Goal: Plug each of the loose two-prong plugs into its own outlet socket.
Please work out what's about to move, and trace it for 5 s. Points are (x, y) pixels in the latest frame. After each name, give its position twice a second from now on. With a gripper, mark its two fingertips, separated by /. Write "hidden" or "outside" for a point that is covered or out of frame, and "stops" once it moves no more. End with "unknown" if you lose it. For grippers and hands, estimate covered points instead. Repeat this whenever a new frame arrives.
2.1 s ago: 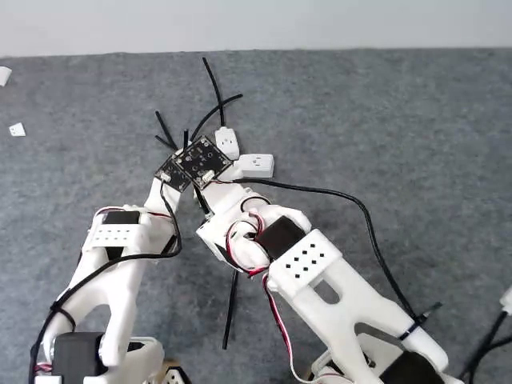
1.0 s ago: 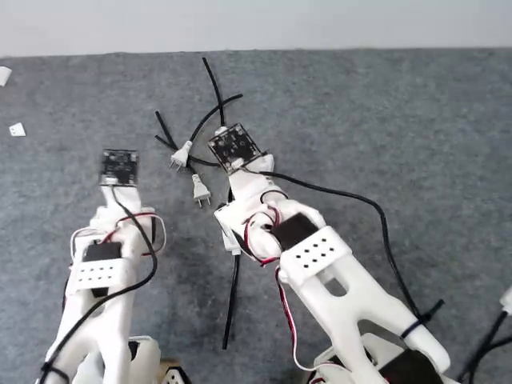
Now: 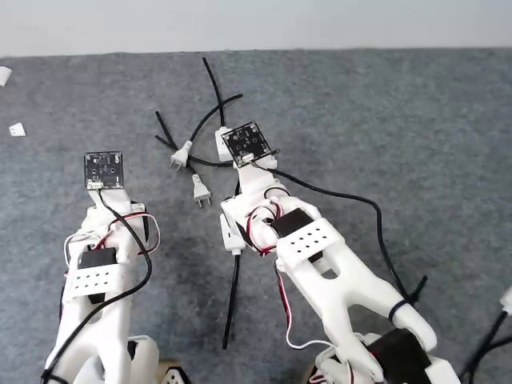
white outlet socket with cord: (233, 238) (234, 241) (236, 244) (237, 245) (243, 245) (263, 237) (389, 232) hidden hidden hidden hidden
white two-prong plug with cord: (233, 202) hidden hidden (224, 200) (225, 200) (249, 187) (406, 179) hidden hidden hidden hidden
left gripper: (117, 229)/(143, 227) (117, 229)/(143, 227) (117, 229)/(143, 227) (117, 229)/(143, 227) (114, 229)/(140, 227) (109, 230)/(135, 227) (108, 230)/(134, 226) (108, 230)/(134, 226) (109, 231)/(137, 227) (113, 232)/(142, 229) (123, 213)/(150, 212)
right gripper: (228, 209)/(242, 202) (226, 214)/(240, 208) (223, 220)/(237, 213) (221, 222)/(234, 215) (223, 224)/(237, 216) (247, 213)/(261, 207) (386, 204)/(401, 206) outside outside outside outside

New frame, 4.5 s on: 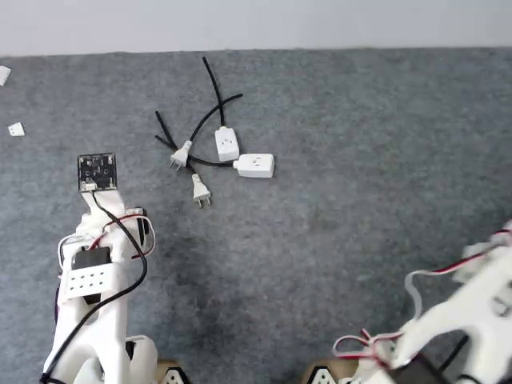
white outlet socket with cord: (250, 165) (250, 165) (250, 165) (250, 165) (250, 165) (250, 165) (246, 166) hidden hidden (214, 242) (208, 241)
white two-prong plug with cord: (188, 146) (188, 146) (188, 146) (188, 146) (188, 146) (188, 146) (187, 156) (173, 170) (169, 173) (166, 176) (166, 177)
left gripper: (113, 232)/(142, 229) (123, 213)/(150, 212) (138, 190)/(164, 194) (191, 182)/(212, 198) (232, 172)/(249, 198) (248, 157)/(262, 182) (248, 154)/(259, 174) (233, 152)/(250, 163) (220, 187)/(239, 192) (207, 224)/(228, 225) (182, 225)/(226, 224)

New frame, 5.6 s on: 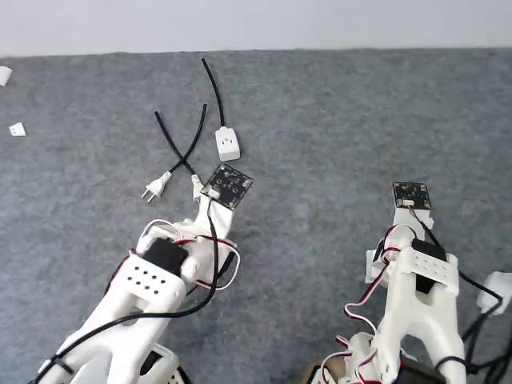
white outlet socket with cord: (206, 246) (195, 243) (187, 240) (200, 239) stops
left gripper: (197, 242)/(215, 250) (185, 236)/(204, 241) (170, 230)/(192, 234) (150, 220)/(178, 222) (142, 260)/(166, 267) (146, 278)/(166, 292) (173, 284)/(186, 303) (174, 289)/(190, 309) (174, 287)/(189, 306) (175, 284)/(191, 302) (177, 279)/(193, 298)

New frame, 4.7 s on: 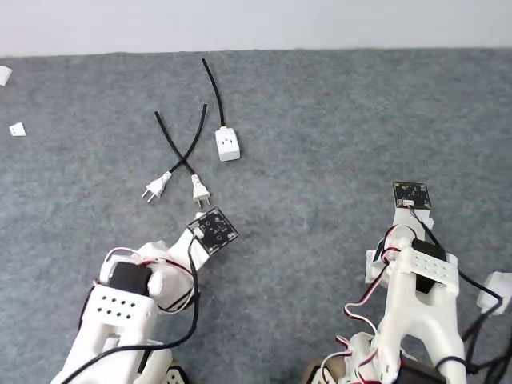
white outlet socket with cord: (200, 239) (200, 239) (199, 239) (187, 219) (180, 214) (174, 208) (170, 205) stops
white two-prong plug with cord: (195, 179) (195, 179) (195, 179) (190, 174) (191, 172) (192, 169) stops
left gripper: (176, 282)/(193, 300) (178, 277)/(193, 297) (183, 266)/(194, 280) (180, 224)/(202, 226) (172, 233)/(206, 234) (163, 242)/(209, 242) (158, 240)/(206, 241) (158, 221)/(194, 225) (158, 203)/(182, 209) (158, 196)/(181, 205) (158, 197)/(187, 209)

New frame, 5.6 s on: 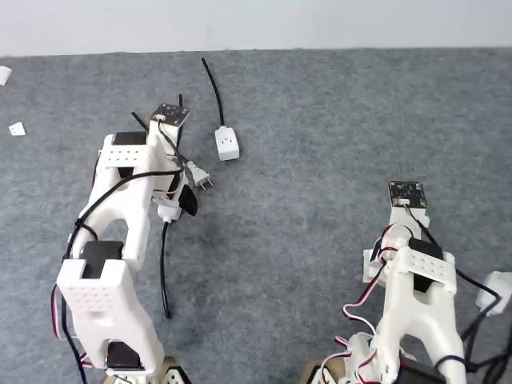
white outlet socket with cord: (170, 205) (173, 204) (173, 201) (175, 214) (189, 245) (193, 247) stops
left gripper: (158, 198)/(194, 214) (161, 202)/(193, 218) (162, 205)/(188, 216) (164, 223)/(191, 228) (176, 251)/(204, 259) (177, 252)/(212, 259) (156, 254)/(192, 253) (129, 258)/(166, 247) (102, 255)/(136, 236) (81, 246)/(110, 222) (74, 241)/(103, 216)
right gripper: (383, 258)/(398, 259) (383, 258)/(398, 259) (383, 258)/(398, 259) (383, 258)/(398, 259) (383, 258)/(398, 259) (383, 258)/(398, 259) (378, 254)/(393, 255) (372, 250)/(387, 251) (311, 210)/(328, 205) (233, 182)/(255, 170) (196, 176)/(222, 161)

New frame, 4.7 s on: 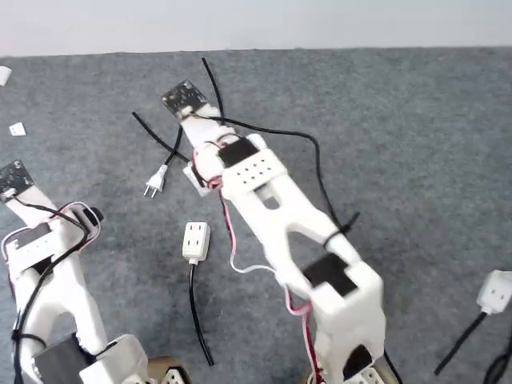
white two-prong plug with cord: (192, 167) (192, 167) (194, 169) (204, 178) (244, 176) (346, 199) (368, 240) (360, 251) stops
left gripper: (74, 241)/(102, 215) (74, 241)/(103, 216) (74, 241)/(103, 216) (74, 241)/(103, 216) (74, 240)/(102, 214) (74, 239)/(102, 214) (74, 239)/(102, 214) (79, 242)/(110, 219) (91, 244)/(126, 226) stops
right gripper: (204, 176)/(229, 161) (194, 177)/(217, 163) (198, 181)/(210, 170) (203, 184)/(214, 174) (240, 180)/(252, 171) (342, 200)/(355, 196) (363, 242)/(377, 241) (358, 250)/(381, 247) (358, 250)/(382, 247) (357, 252)/(382, 249) (355, 254)/(380, 250)

